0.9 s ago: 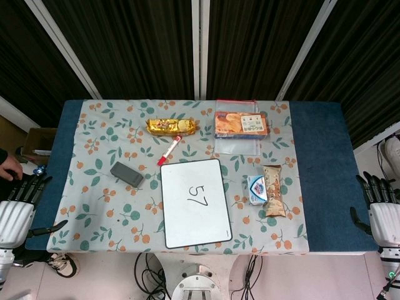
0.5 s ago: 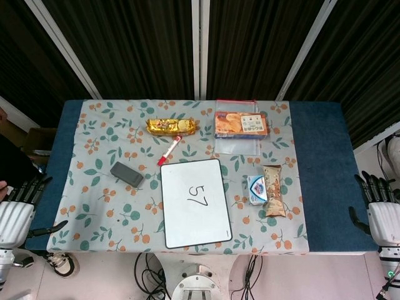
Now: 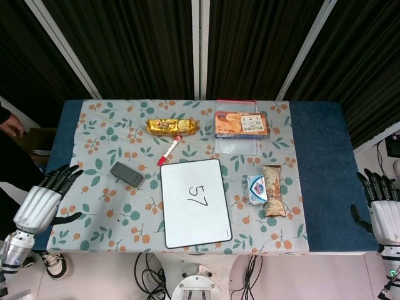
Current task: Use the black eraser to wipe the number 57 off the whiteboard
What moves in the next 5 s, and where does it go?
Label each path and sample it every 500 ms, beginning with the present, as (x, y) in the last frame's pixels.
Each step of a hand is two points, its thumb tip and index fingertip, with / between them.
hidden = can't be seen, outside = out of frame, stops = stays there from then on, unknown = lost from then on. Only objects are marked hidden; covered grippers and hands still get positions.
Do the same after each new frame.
black eraser: (127, 174) (127, 174) (127, 174) (127, 174) (127, 174) (127, 174) (127, 174) (129, 168) (151, 185) (175, 204) (185, 208)
left robot hand: (81, 214)/(83, 171) (121, 197)/(141, 164) (126, 189)/(142, 163) (127, 184)/(141, 165) (128, 182)/(139, 166) (128, 182)/(137, 166) (128, 182)/(136, 166) (130, 177)/(137, 161) (149, 194)/(157, 178) (172, 212)/(183, 197) (182, 216)/(194, 202)
right robot hand: (352, 205)/(358, 172) (364, 206)/(373, 173) (368, 206)/(377, 174) (368, 206)/(376, 173) (366, 206)/(374, 173) (366, 206)/(374, 173) (366, 206)/(374, 174) (365, 206)/(373, 174) (366, 204)/(374, 172) (371, 205)/(380, 173) (376, 207)/(386, 174)
human hand: (14, 135)/(23, 136) (13, 159)/(22, 156) (9, 169)/(17, 169) (10, 147)/(17, 147) (11, 140)/(19, 140) (9, 161)/(14, 165) (4, 167)/(12, 167) (7, 106)/(16, 110) (15, 106)/(22, 96) outside outside

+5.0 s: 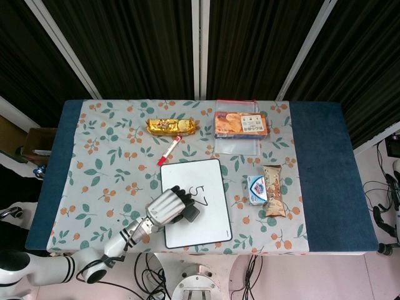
black eraser: (185, 208) (189, 206) (194, 202) (196, 196) (194, 184) (193, 178) (199, 195) (198, 212) (167, 179) (111, 169) (115, 178)
left robot hand: (182, 216)/(194, 202) (187, 214)/(198, 200) (191, 211)/(203, 196) (194, 205)/(205, 190) (193, 192)/(203, 176) (192, 187)/(202, 171) (197, 203)/(208, 188) (197, 220)/(209, 206) (167, 188)/(175, 172) (116, 179)/(118, 161) (119, 187)/(122, 170)
right robot hand: (376, 207)/(386, 174) (379, 207)/(391, 175) (379, 207)/(391, 174) (381, 207)/(392, 175) (380, 207)/(391, 174) (379, 207)/(391, 174) (378, 207)/(389, 174) (374, 208)/(384, 174) (370, 206)/(379, 174) (361, 206)/(366, 173) (361, 207)/(367, 174)
human hand: outside outside outside outside outside outside outside outside outside (6, 172)/(16, 171) (3, 182)/(12, 181)

